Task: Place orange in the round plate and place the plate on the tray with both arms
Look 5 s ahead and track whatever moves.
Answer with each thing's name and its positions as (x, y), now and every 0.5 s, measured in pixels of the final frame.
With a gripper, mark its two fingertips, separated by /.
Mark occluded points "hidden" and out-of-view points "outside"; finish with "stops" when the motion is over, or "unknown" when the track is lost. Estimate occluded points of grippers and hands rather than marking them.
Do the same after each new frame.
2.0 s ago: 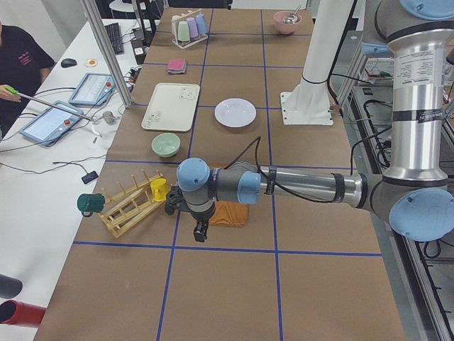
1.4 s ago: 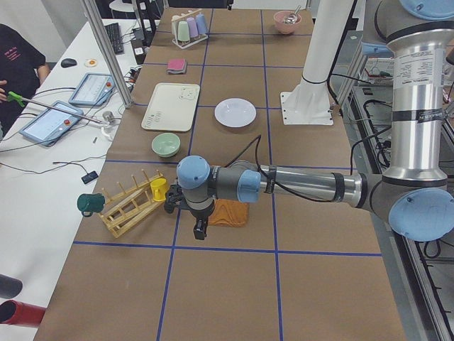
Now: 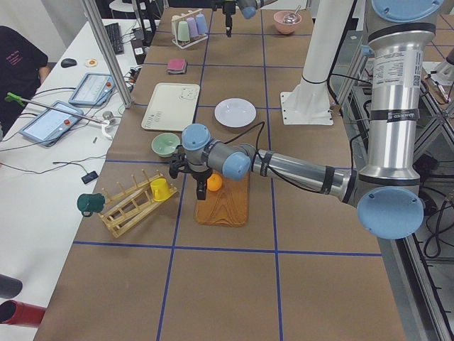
orange: (214, 183) (214, 183) (214, 183) (214, 183) (214, 183) (214, 183) (213, 162) (210, 136) (214, 119) (225, 112) (234, 117)
robot's left gripper: (204, 193)/(206, 173) (208, 182)/(208, 164) (211, 180)/(212, 163) (211, 188)/(211, 170) (212, 190)/(212, 173) (215, 188)/(215, 173) (210, 171)/(209, 158) (207, 138)/(205, 126) (217, 122)/(215, 111) (231, 118)/(229, 107) (237, 119)/(236, 108)
robot's right gripper: (231, 39)/(233, 42) (238, 55)/(241, 60) (244, 65)/(247, 70) (247, 69)/(250, 75) (248, 69)/(250, 75) (248, 69)/(250, 75) (244, 70)/(246, 76) (234, 78)/(236, 84) (231, 83)/(233, 88) (233, 88)/(235, 92) (238, 91)/(240, 95)

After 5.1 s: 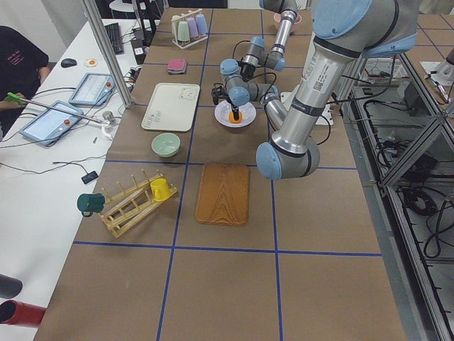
orange: (236, 117) (236, 117) (235, 117) (234, 118) hidden hidden hidden hidden (171, 105) hidden (171, 105)
white round plate: (236, 112) (236, 112) (235, 113) (233, 115) (216, 111) (195, 105) (182, 102) (179, 103) stops
robot's left gripper: (237, 120)/(236, 108) (236, 119)/(235, 106) (229, 115)/(228, 101) (217, 114)/(217, 98) (203, 123)/(207, 107) (183, 151)/(192, 136) (176, 160)/(186, 145) (176, 160)/(186, 145) (175, 162)/(185, 147) (170, 181)/(182, 166) (178, 215)/(189, 196)
robot's right gripper: (239, 91)/(240, 95) (239, 96)/(241, 99) (239, 97)/(240, 100) (239, 97)/(239, 97) (227, 90)/(227, 90) (200, 84)/(200, 84) (187, 88)/(187, 88) (186, 89)/(187, 90) (196, 81)/(202, 79) (211, 58)/(214, 52) (206, 26)/(207, 17)

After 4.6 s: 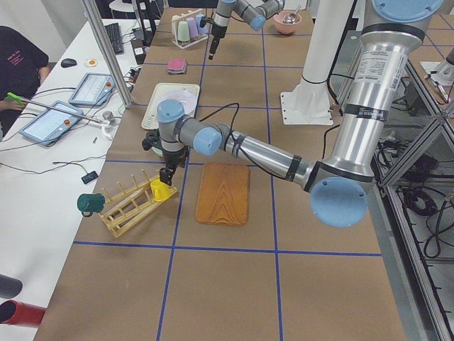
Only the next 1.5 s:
robot's left gripper: (170, 191)/(182, 174) (182, 221)/(192, 201) (189, 229)/(197, 206) (193, 234)/(200, 211)
robot's right gripper: (211, 51)/(213, 44) (206, 19)/(206, 10) outside (231, 2)/outside

